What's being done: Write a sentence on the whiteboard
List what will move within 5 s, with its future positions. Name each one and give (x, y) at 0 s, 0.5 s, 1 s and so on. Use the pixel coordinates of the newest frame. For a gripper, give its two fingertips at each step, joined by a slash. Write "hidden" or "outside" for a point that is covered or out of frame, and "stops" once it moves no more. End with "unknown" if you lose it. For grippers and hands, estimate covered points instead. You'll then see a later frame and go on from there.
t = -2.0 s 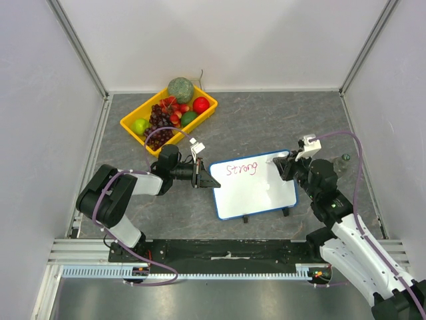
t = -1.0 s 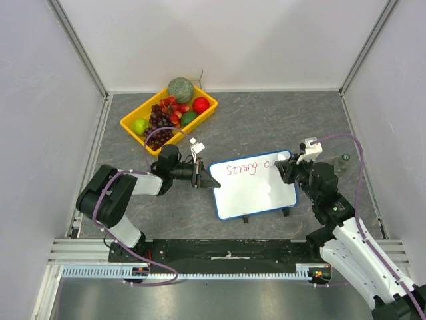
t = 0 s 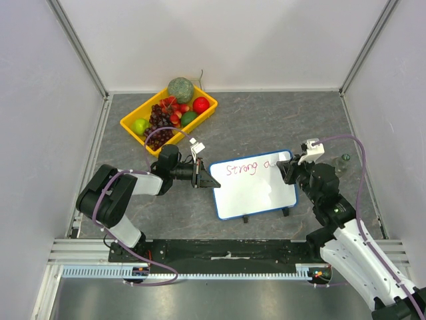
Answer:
robot's right gripper: (280, 162)/(281, 162) (280, 162)/(281, 162) (278, 155)/(279, 154) (279, 158)/(280, 157) (283, 158)/(285, 158) (285, 158)/(286, 158) (283, 154)/(284, 154) (281, 157)/(283, 157) (282, 162)/(283, 162) (284, 165)/(285, 165) (286, 160)/(287, 160)

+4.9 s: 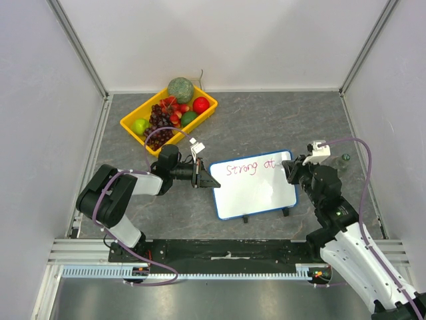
white marker pen: (287, 163) (284, 163) (279, 162) (261, 168) (239, 183) (235, 184) (235, 184) (235, 187) (234, 188) (237, 187) (238, 186)
robot's right gripper: (285, 161)/(286, 161) (283, 159)/(284, 159) (276, 161)/(278, 161) (260, 165)/(261, 165) (235, 182)/(236, 181) (232, 182)/(233, 182) (233, 182)/(234, 182) (233, 187)/(234, 186) (232, 187)/(234, 186) (236, 184)/(238, 184) (237, 184)/(238, 184)

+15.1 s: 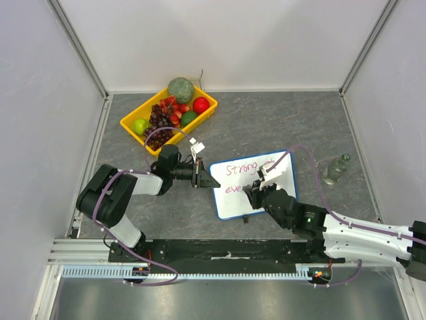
white marker pen: (248, 187) (251, 183) (250, 181) (251, 182) (251, 183) (252, 186) (252, 186) (252, 184) (253, 182) stops
robot's right gripper: (246, 186)/(247, 185) (249, 182)/(251, 182) (249, 180)/(250, 179) (249, 180)/(250, 180) (249, 182)/(250, 181) (251, 185)/(252, 184) (251, 185)/(252, 185) (250, 183)/(252, 182) (252, 181)/(253, 181) (253, 180)/(254, 179) (254, 179)/(256, 179)

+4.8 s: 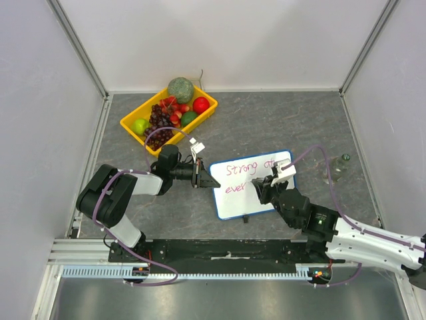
white marker pen: (256, 180) (256, 182) (257, 185) (260, 183) (258, 182) (258, 184) (258, 187) (257, 190) (251, 187) (248, 173) (265, 164)
robot's right gripper: (255, 179)/(256, 179) (254, 181)/(255, 180) (256, 184)/(257, 183) (258, 183)/(259, 183) (257, 181)/(258, 181) (257, 183)/(258, 182) (257, 186)/(258, 185) (254, 190)/(256, 190) (251, 183)/(253, 182) (244, 170)/(245, 170) (264, 161)/(265, 160)

